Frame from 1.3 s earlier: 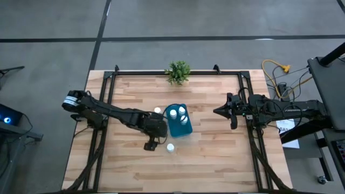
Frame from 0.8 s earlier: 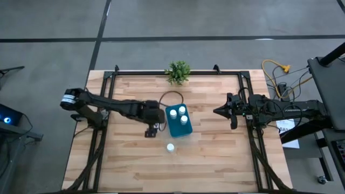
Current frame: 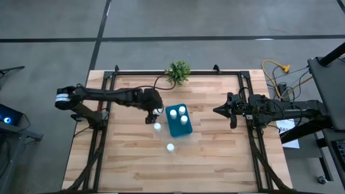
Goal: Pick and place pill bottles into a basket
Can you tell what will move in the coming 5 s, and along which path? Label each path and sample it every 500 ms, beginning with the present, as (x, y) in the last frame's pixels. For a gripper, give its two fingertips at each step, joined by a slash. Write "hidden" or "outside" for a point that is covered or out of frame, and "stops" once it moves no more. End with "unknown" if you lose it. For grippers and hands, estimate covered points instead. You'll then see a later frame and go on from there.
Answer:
white pill bottle: (158, 112) (158, 112) (158, 112) (158, 112) (158, 112) (158, 112) (158, 112) (158, 112) (161, 109) (165, 107) (168, 111)
robot's left gripper: (160, 103)/(161, 114) (160, 102)/(160, 113) (159, 105)/(159, 115) (161, 104)/(161, 114) (161, 106)/(161, 116) (162, 105)/(161, 115) (161, 107)/(161, 114) (161, 108)/(161, 113) (161, 106)/(161, 111) (165, 100)/(165, 105) (169, 106)/(168, 111)

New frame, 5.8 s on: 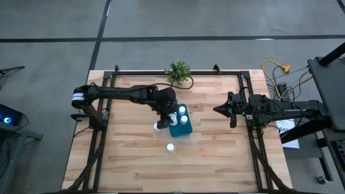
robot's left gripper: (175, 115)/(174, 120) (178, 117)/(177, 122) (178, 116)/(177, 121) (179, 116)/(179, 121) (178, 117)/(178, 122) (180, 118)/(179, 123) (179, 120)/(178, 126) stops
robot's right gripper: (213, 109)/(213, 109) (213, 109)/(213, 109) (217, 111)/(217, 111) (226, 109)/(226, 109) stops

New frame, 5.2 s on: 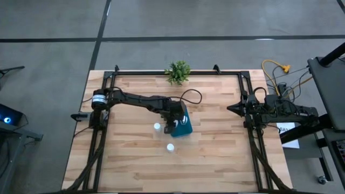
robot's left gripper: (177, 120)/(176, 124) (177, 118)/(176, 123) (177, 118)/(176, 123) (177, 118)/(177, 124) (178, 118)/(177, 124) (178, 118)/(177, 125) (178, 118)/(178, 125) (177, 116)/(177, 124) (177, 107)/(177, 115) (169, 97)/(169, 99) (163, 98)/(163, 98)

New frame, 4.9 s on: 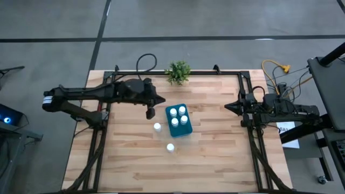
robot's left gripper: (164, 98)/(164, 98) (156, 101)/(156, 101) (151, 104)/(151, 104) (150, 106)/(150, 106) (147, 108)/(147, 108) (145, 108)/(145, 108) (143, 108)/(143, 108) (143, 108)/(143, 108) (143, 109)/(143, 109) (142, 110)/(142, 110) (138, 108)/(138, 108)
robot's right gripper: (224, 106)/(224, 106) (221, 107)/(221, 107) (216, 109)/(216, 109) (210, 110)/(210, 110) (198, 119)/(198, 119) (183, 131)/(182, 131) (175, 135)/(175, 135) (173, 135)/(173, 135) (171, 136)/(171, 136) (173, 136)/(173, 136) (174, 136)/(174, 136)

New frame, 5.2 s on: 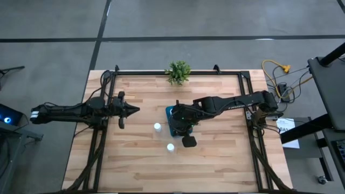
robot's right gripper: (174, 136)/(174, 136) (173, 138)/(173, 138) (172, 140)/(172, 140) (172, 140)/(172, 140) (173, 142)/(173, 142) (170, 144)/(170, 144) (173, 145)/(173, 145) (171, 145)/(171, 143) (171, 145)/(170, 138) (171, 148)/(170, 138) (171, 149)/(171, 137)

